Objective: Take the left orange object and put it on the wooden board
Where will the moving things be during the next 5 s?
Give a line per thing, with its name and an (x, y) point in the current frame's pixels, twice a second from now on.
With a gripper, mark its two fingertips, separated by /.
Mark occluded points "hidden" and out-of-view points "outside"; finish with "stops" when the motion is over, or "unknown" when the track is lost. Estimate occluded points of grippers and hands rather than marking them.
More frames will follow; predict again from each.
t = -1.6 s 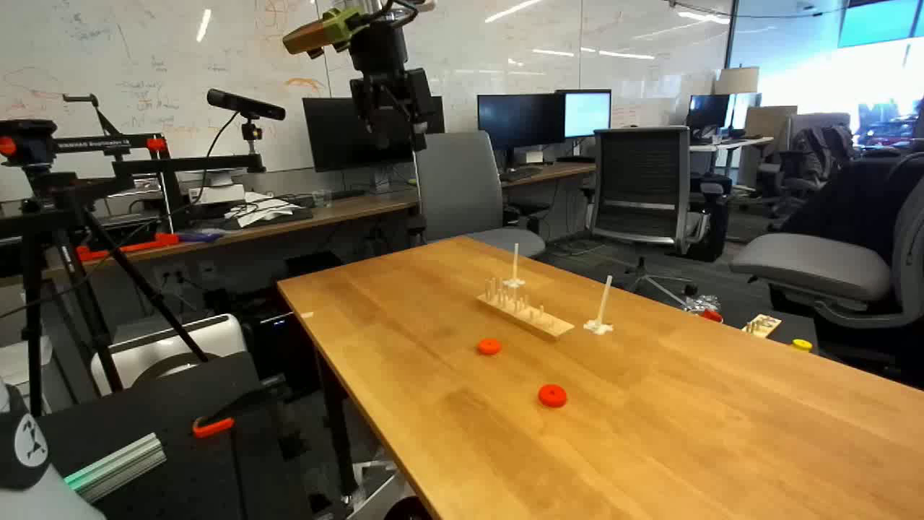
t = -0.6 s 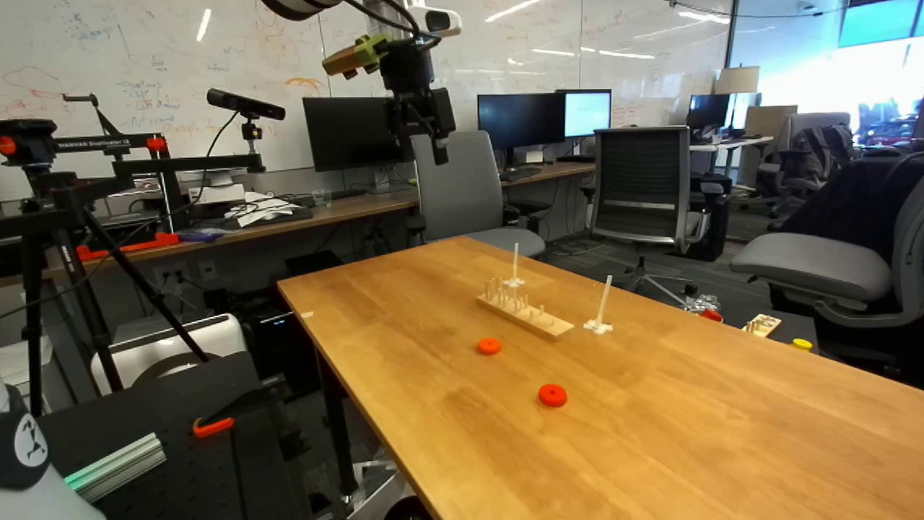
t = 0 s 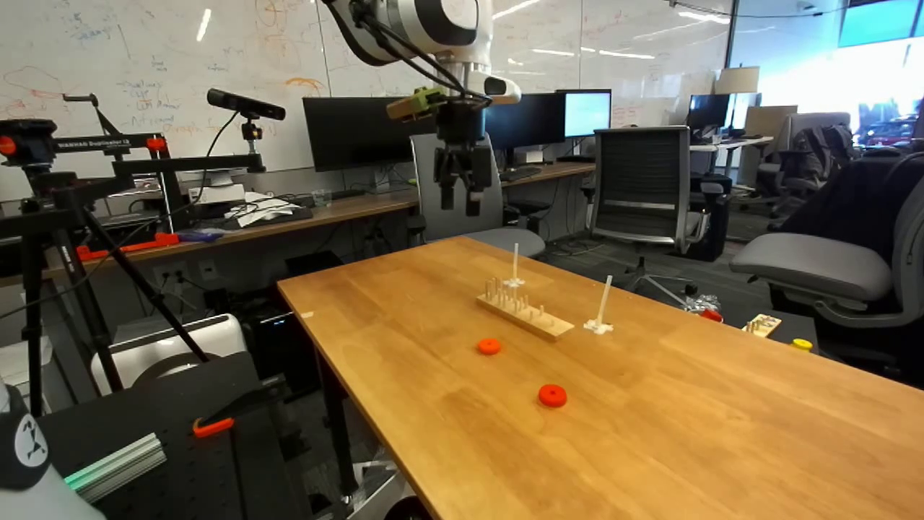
gripper: (473, 215)/(449, 209) (506, 235)/(482, 227) (501, 242)/(477, 233) (499, 275)/(477, 263) (515, 306)/(492, 290) (517, 329)/(493, 312) (511, 344)/(488, 325) (507, 354)/(484, 332) (504, 361)/(478, 337) (501, 358)/(476, 336) (497, 351)/(485, 340)

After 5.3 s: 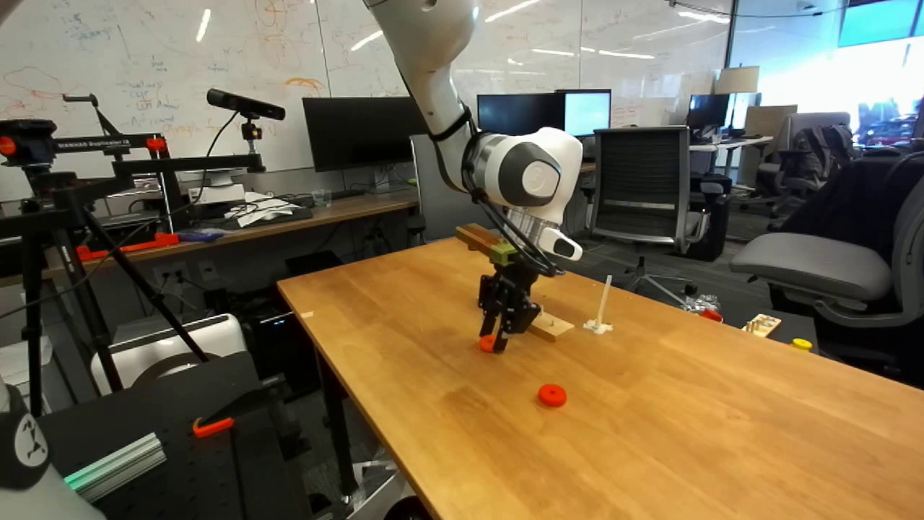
orange ring: (491, 344) (494, 309) (503, 277) (508, 280) (513, 289) (518, 297) (522, 302) (527, 306) (531, 308) (530, 314) (530, 319)
gripper: (498, 350)/(486, 339) (501, 317)/(490, 307) (510, 282)/(501, 273) (523, 275)/(515, 266) (540, 289)/(532, 280) (526, 304)/(519, 295) (533, 301)/(526, 292) (534, 312)/(527, 303) (537, 315)/(531, 305) (537, 322)/(530, 312) (551, 312)/(537, 293)

